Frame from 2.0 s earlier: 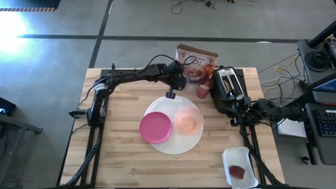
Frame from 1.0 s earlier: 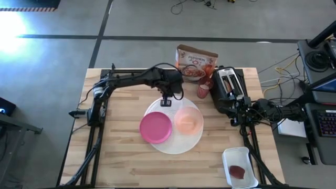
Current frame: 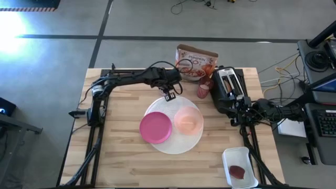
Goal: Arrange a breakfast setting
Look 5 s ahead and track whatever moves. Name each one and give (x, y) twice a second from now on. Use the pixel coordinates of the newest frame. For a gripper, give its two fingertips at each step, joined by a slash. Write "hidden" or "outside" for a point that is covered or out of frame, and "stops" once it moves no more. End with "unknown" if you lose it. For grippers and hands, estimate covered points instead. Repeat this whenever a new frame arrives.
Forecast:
robot's left gripper: (169, 86)/(169, 87) (168, 86)/(169, 87) (168, 85)/(169, 87) (167, 82)/(169, 85) (156, 84)/(157, 87) (149, 85)/(150, 88) (147, 89)/(148, 92) (150, 87)/(151, 90) (149, 84)/(150, 87) stops
robot's right gripper: (220, 107)/(219, 101) (220, 107)/(219, 101) (220, 107)/(219, 101) (220, 107)/(219, 101) (220, 107)/(219, 101) (219, 108)/(218, 102) (220, 107)/(219, 101) (223, 98)/(223, 93) (217, 89)/(219, 84) (213, 81)/(218, 76) (206, 65)/(212, 60)

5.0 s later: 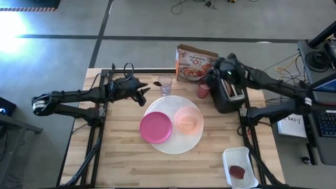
cereal box: (196, 64) (196, 64) (196, 64) (196, 64) (196, 64) (195, 65) (189, 64) (183, 63) (175, 63) (167, 64) (167, 64)
robot's right gripper: (206, 65)/(212, 60) (196, 61)/(200, 55) (193, 52)/(198, 47) (191, 57)/(195, 52) (193, 58)/(194, 55) (191, 58)/(191, 58) (184, 55)/(185, 55) (178, 56)/(178, 56) (170, 57)/(170, 56) (164, 59)/(164, 59) (164, 59)/(164, 59)

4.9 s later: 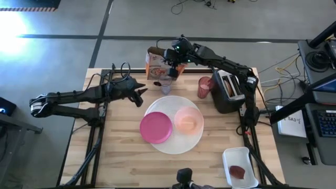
cereal box: (166, 64) (167, 67) (167, 67) (166, 68) (165, 68) (165, 68) (165, 68) (165, 68) (164, 68) (163, 68) (157, 68)
robot's left gripper: (146, 86)/(147, 88) (146, 85)/(147, 88) (146, 86)/(147, 88) (146, 86)/(147, 89) (144, 73)/(146, 76) (150, 64)/(151, 68) (155, 56)/(156, 59) (153, 58)/(154, 62) (154, 62)/(154, 62) (148, 62)/(148, 62) (145, 62)/(145, 62)
robot's right gripper: (164, 59)/(164, 59) (164, 60)/(164, 60) (164, 60)/(164, 60) (163, 62)/(164, 58) (165, 58)/(165, 54) (168, 61)/(168, 57) (168, 61)/(168, 57) (168, 61)/(168, 57) (168, 61)/(168, 57) (167, 55)/(168, 52) (169, 52)/(170, 48)

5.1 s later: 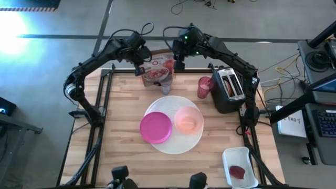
cereal box: (156, 68) (140, 69) (128, 71) stops
robot's left gripper: (142, 62)/(142, 62) (128, 63)/(128, 63) (115, 66)/(115, 66) (120, 69)/(120, 69) (121, 68)/(121, 69) (121, 69)/(122, 71) (120, 69)/(122, 71) (122, 67)/(123, 69) (124, 64)/(126, 65) (126, 62)/(128, 64) (126, 61)/(128, 63)
robot's right gripper: (170, 53)/(170, 49) (171, 55)/(172, 52) (173, 58)/(173, 54) stops

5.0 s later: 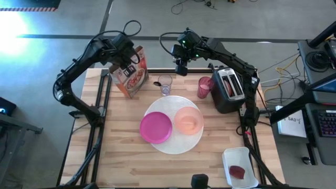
cereal box: (129, 72) (129, 72) (130, 72) (128, 74) (123, 78) (122, 81) stops
robot's left gripper: (126, 61)/(128, 63) (126, 62)/(127, 64) (128, 66)/(129, 68) (125, 73)/(125, 74) (118, 76)/(118, 76) (117, 75)/(117, 75) (126, 73)/(126, 73) (146, 80)/(146, 80) (153, 85)/(153, 85) stops
robot's right gripper: (173, 60)/(174, 57) (173, 60)/(174, 57) (174, 61)/(175, 58) (175, 62)/(176, 59) (175, 62)/(176, 59) (175, 62)/(176, 59) (177, 64)/(178, 61) (186, 75)/(187, 73) (196, 83)/(198, 81) (201, 90)/(203, 86) (198, 91)/(201, 87)

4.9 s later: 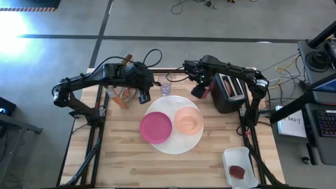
translucent red cup: (205, 88) (205, 88) (199, 91) (192, 95) (189, 96) stops
robot's right gripper: (198, 91)/(201, 86) (199, 91)/(200, 89) (198, 93)/(198, 92) (192, 98)/(192, 98) (187, 102)/(187, 102) (186, 103)/(186, 103) (186, 104)/(185, 102) (184, 102)/(183, 98) (186, 96)/(186, 93) (195, 97)/(196, 95) (201, 101)/(201, 99)

